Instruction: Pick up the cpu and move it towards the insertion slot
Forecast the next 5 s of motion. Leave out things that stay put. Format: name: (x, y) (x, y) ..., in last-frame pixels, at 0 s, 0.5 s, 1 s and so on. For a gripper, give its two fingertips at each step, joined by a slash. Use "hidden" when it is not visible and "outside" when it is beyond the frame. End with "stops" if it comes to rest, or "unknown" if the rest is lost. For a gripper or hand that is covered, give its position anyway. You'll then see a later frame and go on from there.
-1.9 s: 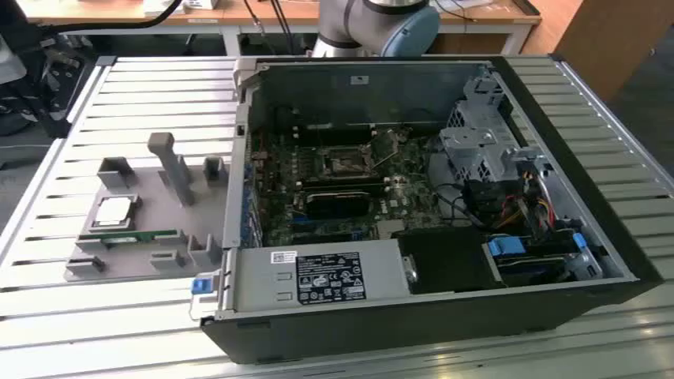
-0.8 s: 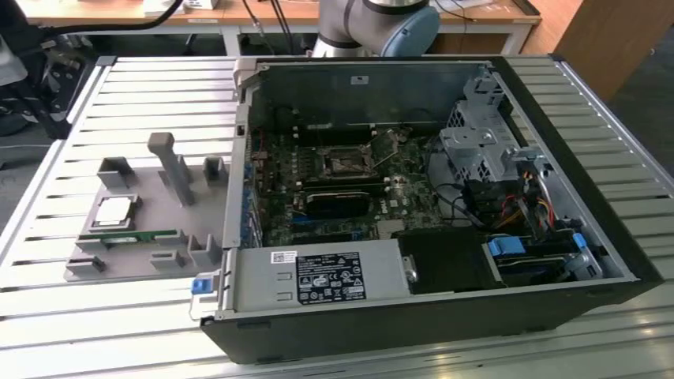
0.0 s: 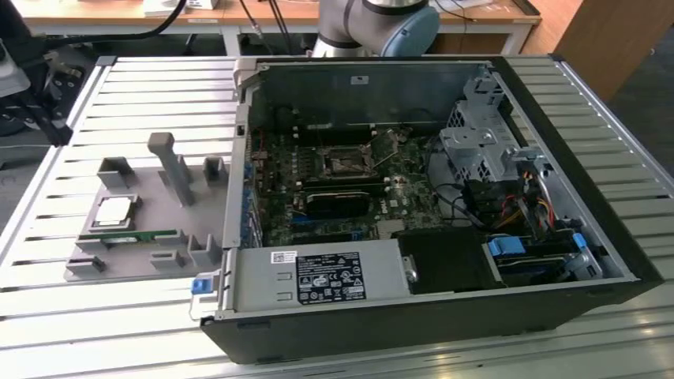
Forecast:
gripper: (60, 143)/(66, 142) (60, 147)/(66, 146) (61, 151)/(68, 150) (59, 154)/(72, 153) (53, 157)/(82, 155) (47, 161)/(92, 158) (45, 163)/(97, 160) (47, 166)/(99, 162) (48, 168)/(101, 165) (50, 170)/(102, 167) (51, 172)/(104, 169)

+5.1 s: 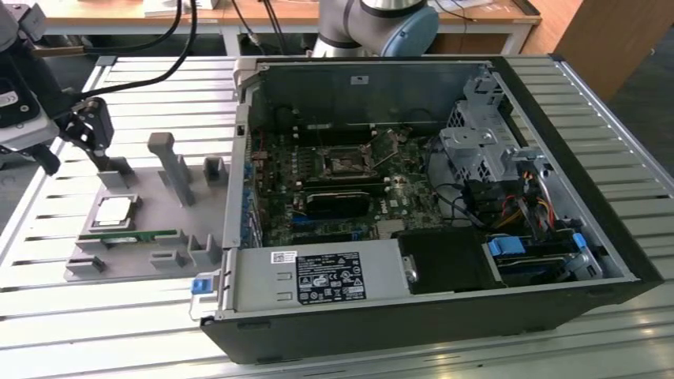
gripper: (52, 173)/(104, 169) (54, 175)/(106, 171) (54, 177)/(107, 173) (54, 178)/(110, 175) (53, 180)/(112, 176) (54, 183)/(114, 179) (56, 184)/(116, 180) (57, 186)/(117, 182) (58, 188)/(118, 184) stops

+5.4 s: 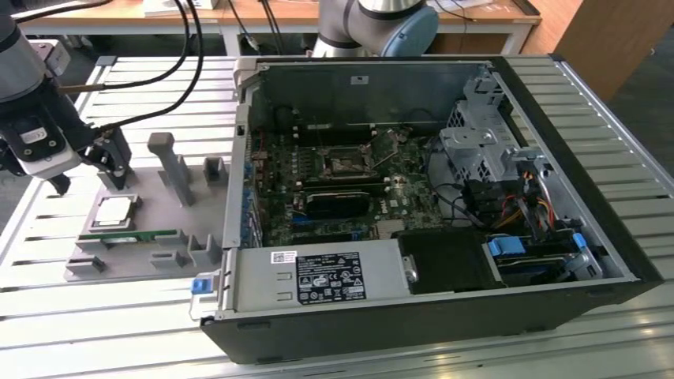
gripper: (62, 193)/(120, 187) (63, 194)/(121, 189) (64, 195)/(122, 190) (66, 196)/(123, 192) (67, 197)/(124, 193) (68, 199)/(125, 194) (69, 200)/(126, 196) (71, 201)/(127, 197) (72, 203)/(128, 198) stops

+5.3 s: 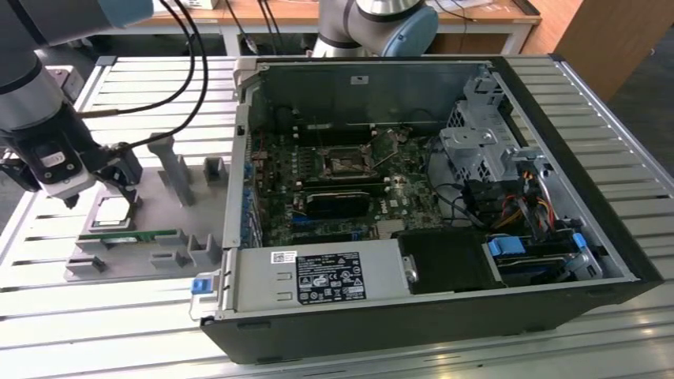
gripper: (72, 206)/(133, 202) (74, 208)/(133, 204) (77, 210)/(134, 205) (79, 212)/(134, 207) (82, 214)/(135, 209) (86, 216)/(133, 211) (89, 217)/(132, 212) stops

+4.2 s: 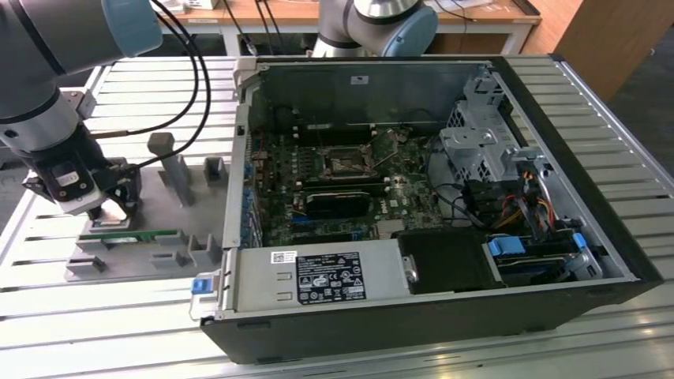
silver square CPU: (113, 211) (113, 211) (112, 209) (111, 206) (110, 205) (108, 203) (107, 201) stops
gripper: (95, 218)/(131, 214) (95, 218)/(131, 214) (94, 216)/(130, 212) (93, 215)/(128, 211) (92, 214)/(127, 210) (90, 212)/(126, 208) (89, 210)/(125, 206) stops

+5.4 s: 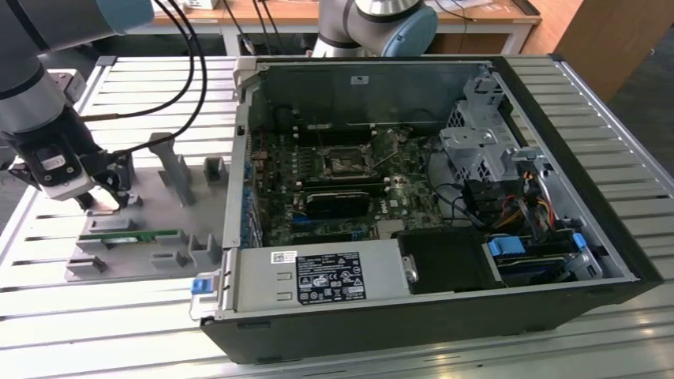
silver square CPU: (103, 197) (102, 196) (101, 195) (100, 194) (99, 193) (99, 192) (98, 191) (97, 189) stops

